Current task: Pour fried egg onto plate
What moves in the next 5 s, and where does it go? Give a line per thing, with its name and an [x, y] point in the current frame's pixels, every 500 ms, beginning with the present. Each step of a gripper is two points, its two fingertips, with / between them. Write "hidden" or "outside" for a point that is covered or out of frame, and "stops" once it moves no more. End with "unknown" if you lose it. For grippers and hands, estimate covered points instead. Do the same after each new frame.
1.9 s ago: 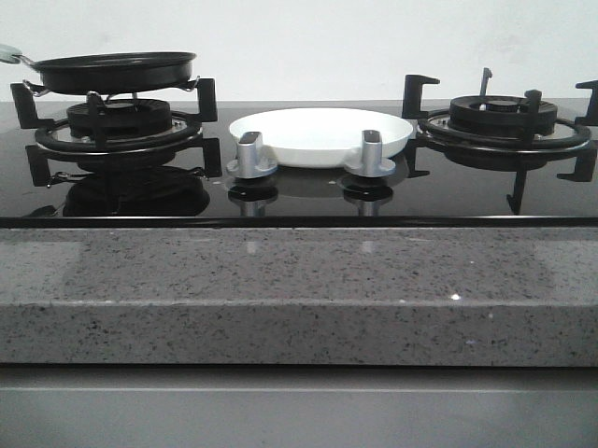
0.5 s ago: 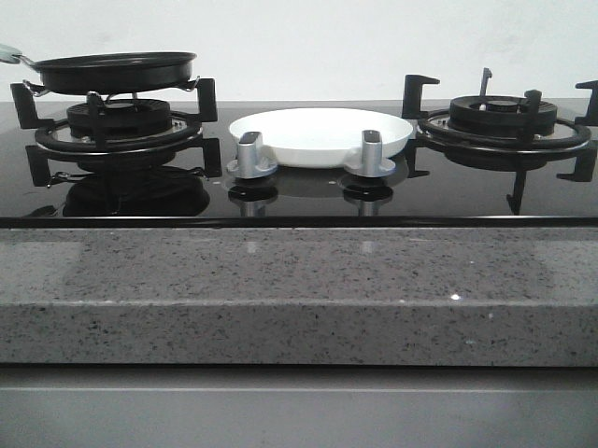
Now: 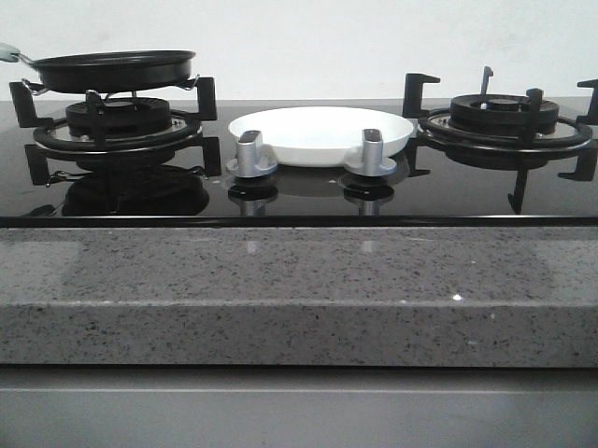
white plate: [320, 136] [320, 136] [320, 136] [320, 136] [320, 136] [320, 136] [320, 136] [320, 136] [320, 136] [318, 134] [317, 96]
right gripper: outside outside outside outside outside outside outside [388, 109]/[407, 112] [385, 130]/[403, 128] [386, 130]/[393, 126] [390, 91]/[398, 88]

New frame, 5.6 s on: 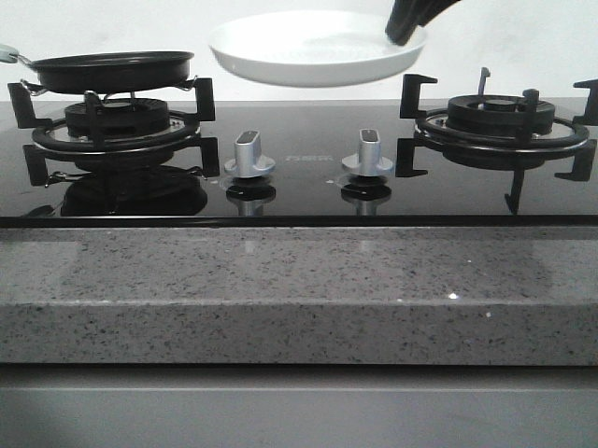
white plate: [317, 49] [297, 117] stops
black frying pan: [111, 72] [111, 72] [111, 72] [111, 72] [111, 72] [111, 72] [111, 72] [111, 72] [108, 54] [171, 2] [221, 0]
left gripper: outside outside outside outside outside outside [18, 36]/[0, 75] [22, 44]/[4, 69] [18, 3]/[2, 17] outside outside
right gripper: [395, 43]/[404, 40] [388, 107]/[398, 104] [390, 114]/[400, 110] stops

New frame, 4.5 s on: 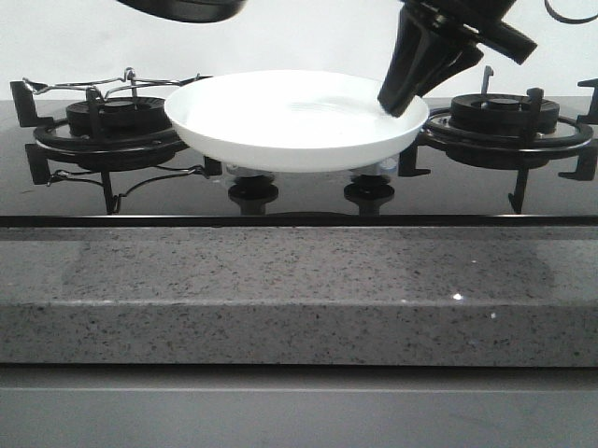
white plate: [296, 121] [296, 121] [297, 125] [298, 135] stops
black frying pan: [174, 0] [223, 0] [251, 2] [249, 7] [198, 8] [140, 8] [93, 18] [97, 53] [101, 66] [105, 72] [105, 72]
fried egg: hidden hidden [260, 45] [280, 129] [278, 126] stops
left gripper: outside outside outside outside outside outside outside [3, 14]/[0, 33] [14, 16]/[1, 56] [24, 19]/[3, 74] [17, 51]/[6, 61]

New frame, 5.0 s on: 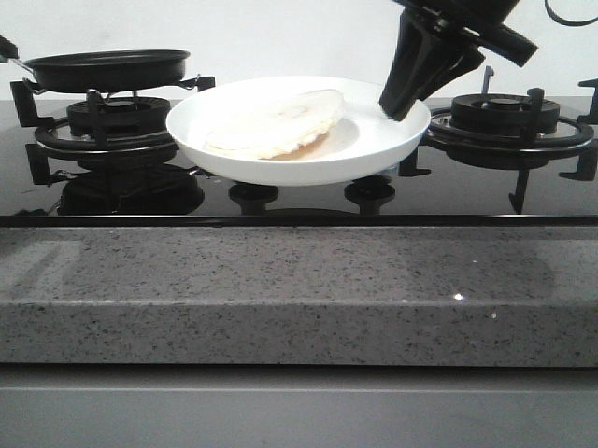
white plate: [298, 131] [298, 131] [298, 131] [298, 131] [298, 131] [298, 119] [305, 77] [321, 131] [326, 136] stops
fried egg: [277, 125] [277, 125] [277, 125] [277, 125] [277, 125] [278, 114] [287, 71] [308, 125] [311, 132] stops
right gripper: [392, 118]/[402, 114] [392, 118]/[402, 114] [392, 118]/[402, 114] [392, 118]/[402, 114] [391, 118]/[402, 114] [390, 110]/[400, 106] [388, 79]/[396, 77] [394, 126]/[404, 123] [404, 116]/[423, 116] [443, 39]/[453, 43] outside

